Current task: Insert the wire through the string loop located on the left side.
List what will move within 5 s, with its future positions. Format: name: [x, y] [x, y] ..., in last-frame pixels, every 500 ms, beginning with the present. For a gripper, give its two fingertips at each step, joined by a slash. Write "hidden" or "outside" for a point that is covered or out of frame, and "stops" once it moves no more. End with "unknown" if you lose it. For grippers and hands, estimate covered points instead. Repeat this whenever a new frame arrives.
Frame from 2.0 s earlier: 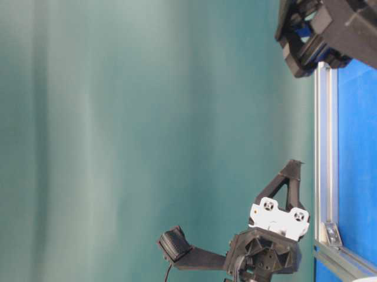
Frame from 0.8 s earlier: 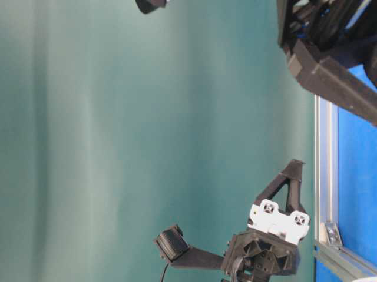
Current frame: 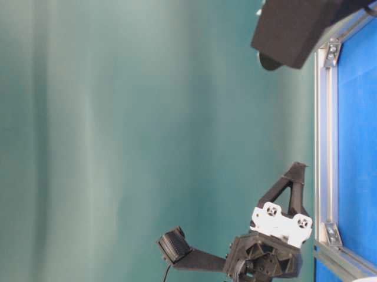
black USB wire: hidden hidden hidden hidden hidden hidden hidden hidden hidden [366, 222] [373, 236]
right gripper: outside outside outside outside outside outside outside outside outside [369, 180]/[364, 180] [376, 201]/[372, 200]

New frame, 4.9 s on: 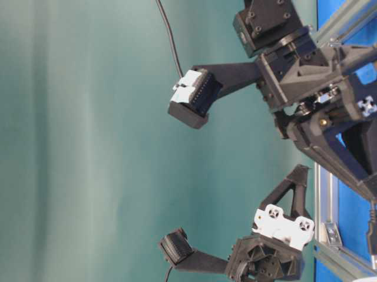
left gripper: [304, 166]/[304, 166] [304, 166]/[304, 166] [304, 166]/[304, 166] [304, 166]/[304, 166] [304, 166]/[304, 166] [304, 168]/[304, 168] [303, 178]/[303, 178] [303, 188]/[303, 188] [298, 267]/[298, 267] [304, 280]/[304, 280] outside
right gripper: [376, 201]/[372, 200] [376, 201]/[372, 200] [376, 201]/[372, 200] [376, 201]/[372, 200] [376, 213]/[372, 212] [376, 256]/[376, 254] [376, 268]/[376, 265] [376, 281]/[376, 277] stops

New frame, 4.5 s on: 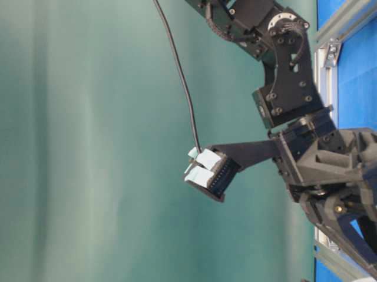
right gripper: [376, 281]/[376, 277] [376, 281]/[376, 277] [376, 281]/[376, 277] [376, 281]/[376, 277] [376, 281]/[376, 277] [376, 281]/[376, 277] [376, 281]/[376, 277] [376, 281]/[376, 276] [376, 281]/[375, 272] [376, 281]/[374, 268] [376, 281]/[372, 264]

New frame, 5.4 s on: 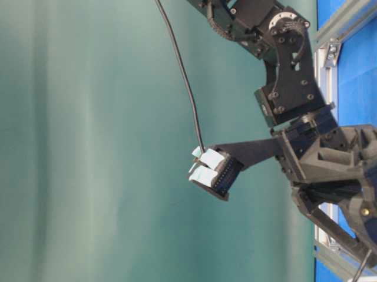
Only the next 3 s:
black USB wire: [362, 266] [371, 275] [371, 275] hidden hidden hidden hidden
right gripper: [376, 281]/[372, 264] [376, 281]/[372, 264] [376, 281]/[372, 264] [376, 281]/[372, 264] [376, 281]/[372, 264] [332, 281]/[308, 264] [271, 277]/[252, 257]

